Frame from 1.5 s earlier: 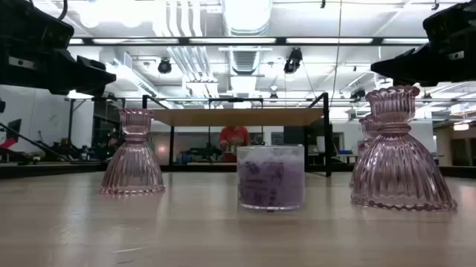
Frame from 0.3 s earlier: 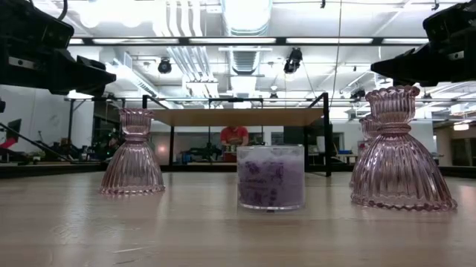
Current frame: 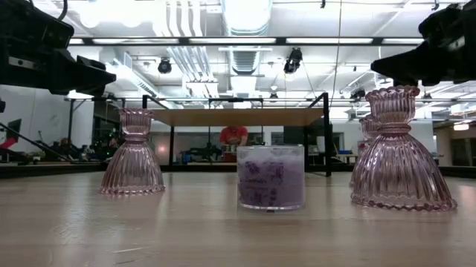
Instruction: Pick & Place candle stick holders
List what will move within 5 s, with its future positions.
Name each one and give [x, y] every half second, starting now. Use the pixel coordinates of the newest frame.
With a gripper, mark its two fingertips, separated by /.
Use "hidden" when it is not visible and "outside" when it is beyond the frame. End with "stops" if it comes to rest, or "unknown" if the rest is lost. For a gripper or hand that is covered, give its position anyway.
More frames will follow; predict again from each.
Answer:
robot's right gripper: [372, 67]/[371, 68] [378, 41]/[376, 44] outside outside outside outside outside outside outside outside outside

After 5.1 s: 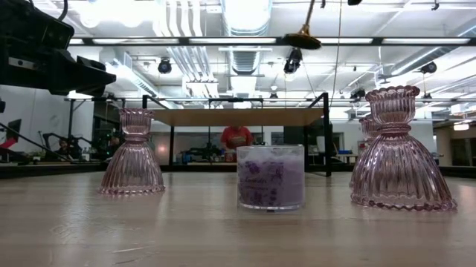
gold metal candlestick: [307, 18] [295, 33] [284, 47] [276, 61] [285, 72] [288, 79] [289, 81] stops
robot's right gripper: outside outside [281, 26]/[281, 26] [271, 49]/[272, 50] [281, 61]/[281, 62] [284, 70]/[284, 70] [285, 76]/[285, 76] [285, 77]/[286, 77] [288, 73]/[291, 77] [304, 58]/[307, 64] [334, 22]/[325, 33]

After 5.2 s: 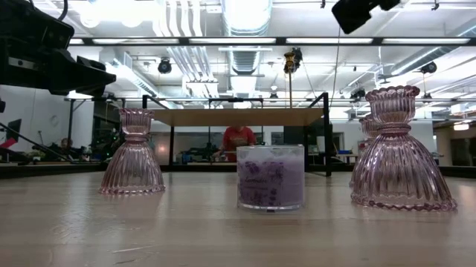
pink ribbed glass candle holder: [374, 153] [374, 153] [376, 152] [379, 152] [345, 102] [303, 40] [288, 48] [290, 76] [293, 85] [295, 90] [297, 95]
robot's right gripper: [358, 1]/[341, 15] [378, 71]/[360, 75] [393, 120]/[373, 119] [388, 136]/[378, 134] [366, 94]/[364, 94] [315, 13]/[314, 12] [299, 31]/[298, 30] [294, 66]/[294, 66] [298, 81]/[298, 81] [300, 84]/[299, 84] [299, 86]/[299, 86]

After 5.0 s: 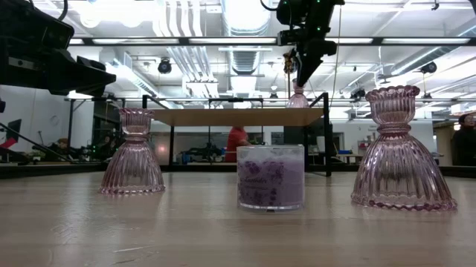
robot's right gripper: [299, 86]/[299, 86] [300, 86]/[300, 86] [301, 86]/[301, 86] [297, 85]/[296, 85] [297, 82]/[294, 82] [295, 66]/[292, 66] outside outside outside outside outside

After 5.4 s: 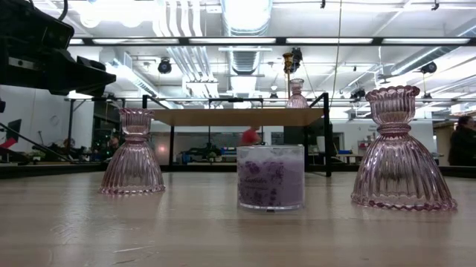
yellow candle in glass jar: hidden hidden hidden hidden hidden hidden hidden [322, 45] [299, 73] [302, 92] [302, 100]
robot's right gripper: outside outside outside outside outside outside outside [339, 36]/[339, 36] [306, 65]/[306, 65] [306, 87]/[306, 87] [305, 92]/[305, 92]

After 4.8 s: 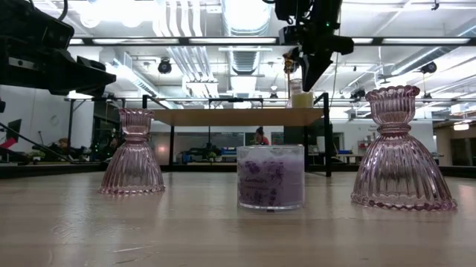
robot's right gripper: [305, 91]/[305, 91] [306, 92]/[306, 92] [304, 88]/[303, 88] [308, 88]/[305, 88] [313, 70]/[311, 71] [328, 36]/[323, 39] outside/[354, 4] outside outside outside outside

